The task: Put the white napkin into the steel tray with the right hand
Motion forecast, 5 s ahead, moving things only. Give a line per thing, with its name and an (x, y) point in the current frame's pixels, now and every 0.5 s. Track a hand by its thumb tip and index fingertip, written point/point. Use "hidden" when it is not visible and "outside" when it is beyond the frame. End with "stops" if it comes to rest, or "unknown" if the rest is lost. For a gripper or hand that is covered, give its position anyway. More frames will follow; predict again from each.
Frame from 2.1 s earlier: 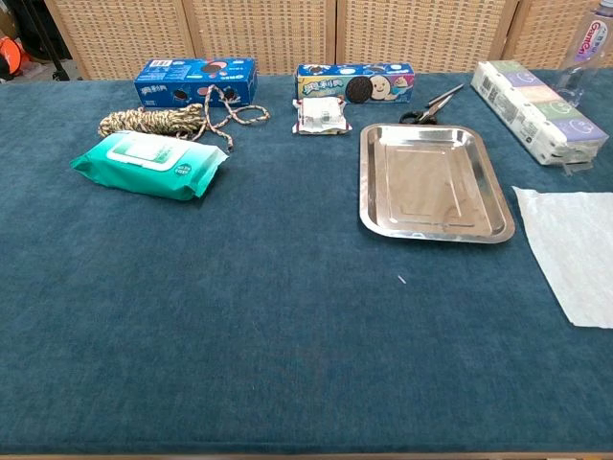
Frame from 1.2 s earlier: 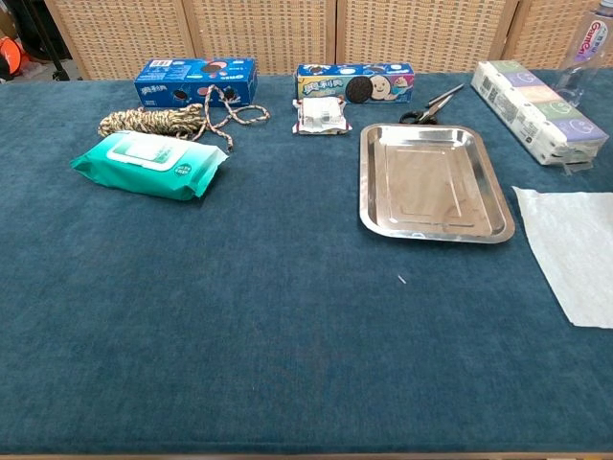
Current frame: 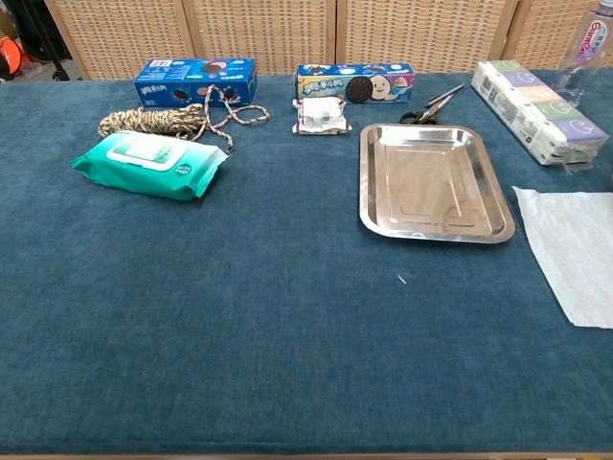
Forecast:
white napkin: (605, 258) (605, 258) (605, 259) (605, 260) (605, 259) (601, 246) (579, 204) (511, 156) (461, 141) (441, 151) (439, 161)
right robot hand: outside outside outside outside outside outside outside (511, 15)/(516, 11) (484, 24)/(490, 21) (459, 51)/(465, 48) (458, 76)/(465, 74)

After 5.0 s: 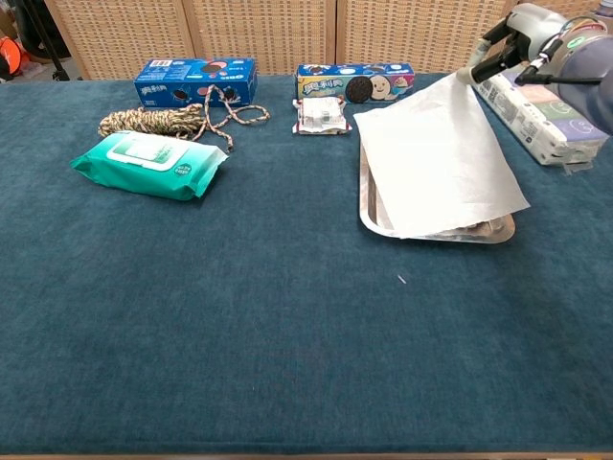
white napkin: (439, 161) (438, 168) (441, 169) (442, 166) (435, 179) (435, 179) (435, 179) (435, 179) (435, 179) (434, 180) (431, 184)
right robot hand: (458, 76)/(465, 74) (464, 93)/(471, 91) (470, 96)/(476, 92) (477, 87)/(490, 56) (478, 79)/(487, 13) (523, 77)/(494, 65) (576, 112)/(534, 156) (528, 146)/(498, 185) (520, 163)/(493, 198) (520, 180)/(496, 211) (513, 191)/(490, 222)

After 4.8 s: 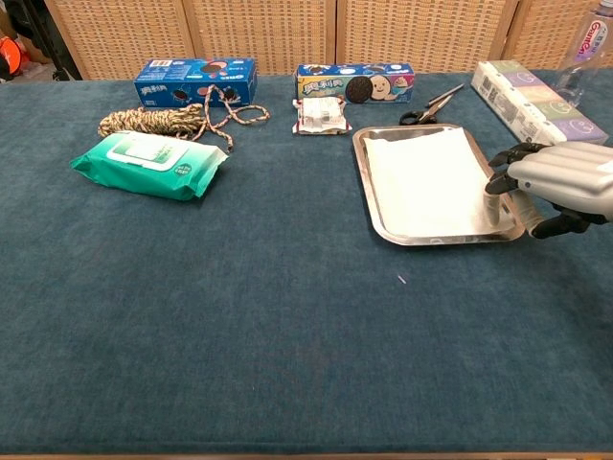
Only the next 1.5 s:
right robot hand: (515, 194)/(492, 224) (508, 187)/(484, 218) (503, 164)/(471, 200) (486, 140)/(448, 182)

